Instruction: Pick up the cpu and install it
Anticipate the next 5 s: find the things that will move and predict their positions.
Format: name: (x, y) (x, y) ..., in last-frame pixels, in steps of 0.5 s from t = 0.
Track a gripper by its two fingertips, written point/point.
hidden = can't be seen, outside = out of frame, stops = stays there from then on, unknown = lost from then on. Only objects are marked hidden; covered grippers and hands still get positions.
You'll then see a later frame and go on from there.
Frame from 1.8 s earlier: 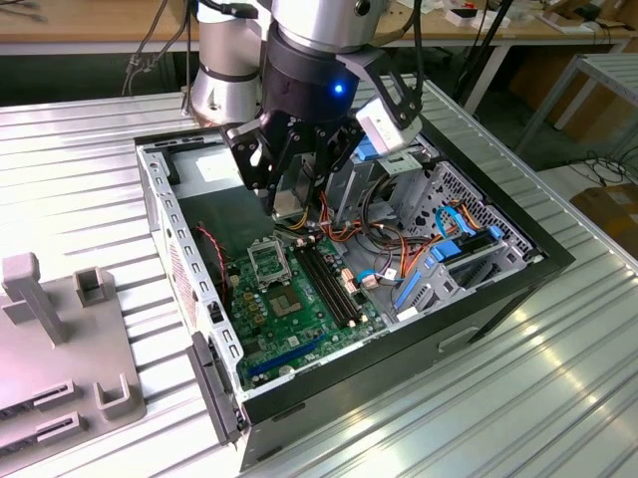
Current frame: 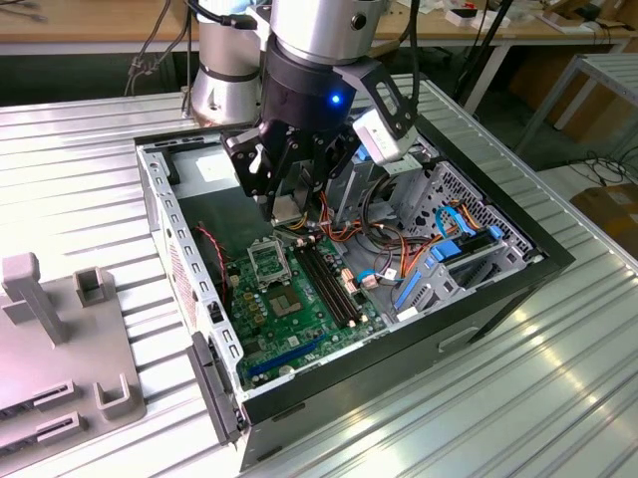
square silver CPU chip: (285, 209) (285, 210) (285, 211) (285, 216) (285, 221) (285, 226) (285, 231) (285, 231) (285, 232) stops
gripper: (298, 207)/(267, 214) (298, 207)/(267, 214) (298, 208)/(267, 216) (298, 214)/(267, 222) (298, 220)/(267, 228) (299, 226)/(268, 234) (299, 228)/(268, 236) (298, 228)/(268, 237) (298, 229)/(268, 237) stops

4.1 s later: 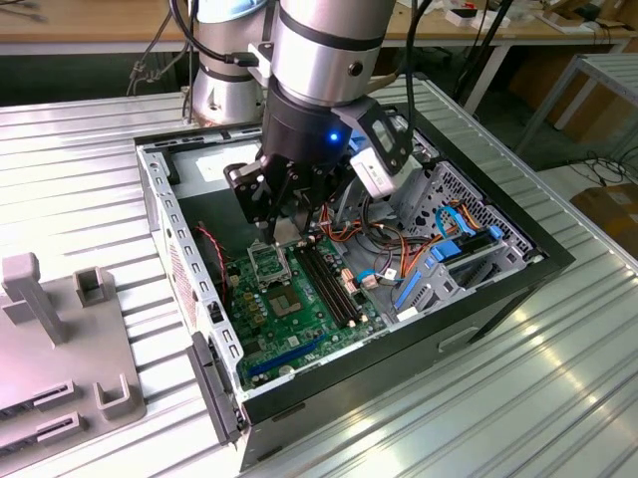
square silver CPU chip: (285, 232) (286, 235) (287, 236) (288, 236) (290, 237) (292, 240) (292, 244) (292, 250) (293, 254) (294, 258) (295, 263)
gripper: (298, 229)/(268, 237) (299, 232)/(269, 240) (299, 233)/(269, 242) (300, 234)/(270, 242) (302, 234)/(272, 242) (304, 236)/(274, 244) (303, 242)/(274, 250) (304, 246)/(275, 254) (307, 250)/(279, 258) (307, 255)/(280, 263) (306, 260)/(279, 269)

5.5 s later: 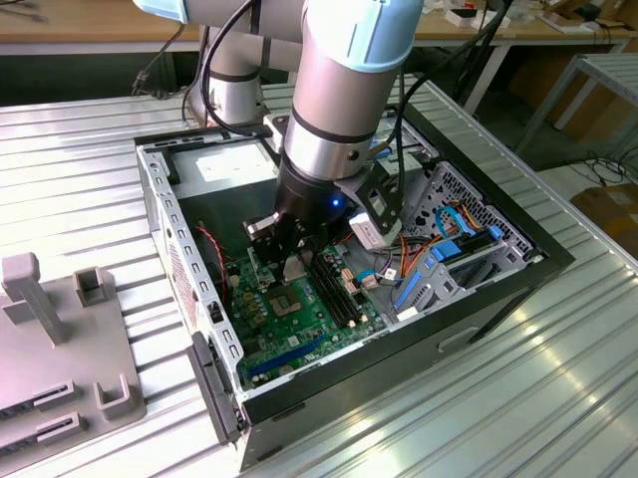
square silver CPU chip: (293, 268) (293, 268) (293, 268) (292, 268) (292, 268) (292, 268) (293, 274) (293, 284) (291, 287) stops
gripper: (304, 265)/(278, 273) (304, 265)/(278, 273) (304, 264)/(277, 273) (304, 264)/(277, 273) (303, 264)/(277, 272) (303, 264)/(277, 272) (302, 270)/(277, 278) (303, 279)/(278, 288) (301, 284)/(275, 293) stops

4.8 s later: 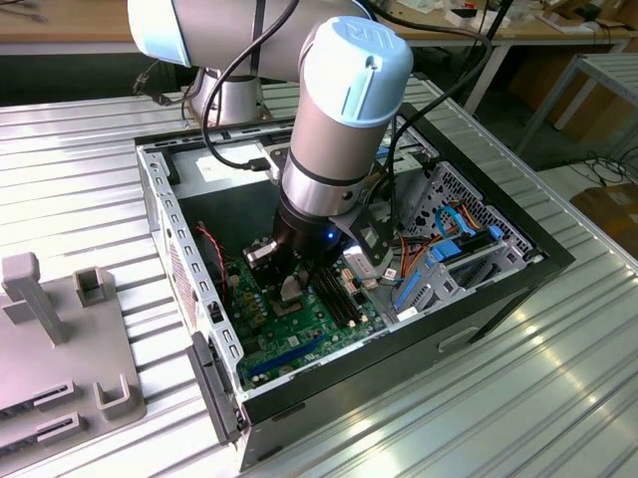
square silver CPU chip: (290, 288) (290, 289) (289, 291) (287, 296) stops

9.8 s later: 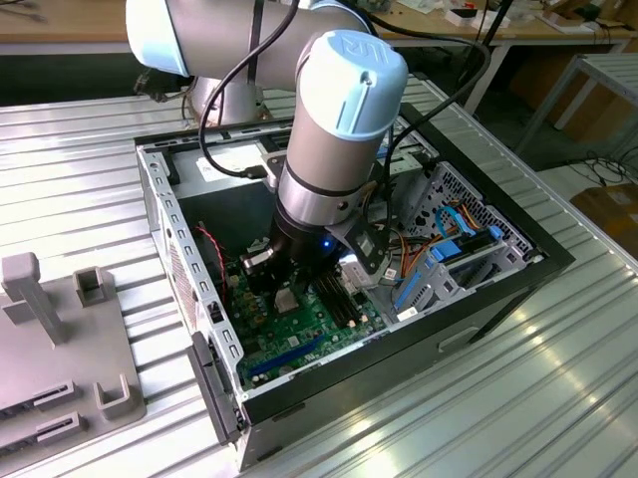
gripper: (300, 288)/(270, 299) (295, 291)/(275, 298) (287, 294)/(283, 295) (285, 294)/(285, 294) (285, 294)/(285, 294) (285, 294)/(285, 294) (286, 293)/(286, 293) (295, 289)/(294, 289) (297, 277)/(297, 277) (298, 268)/(298, 268) (297, 266)/(297, 266)

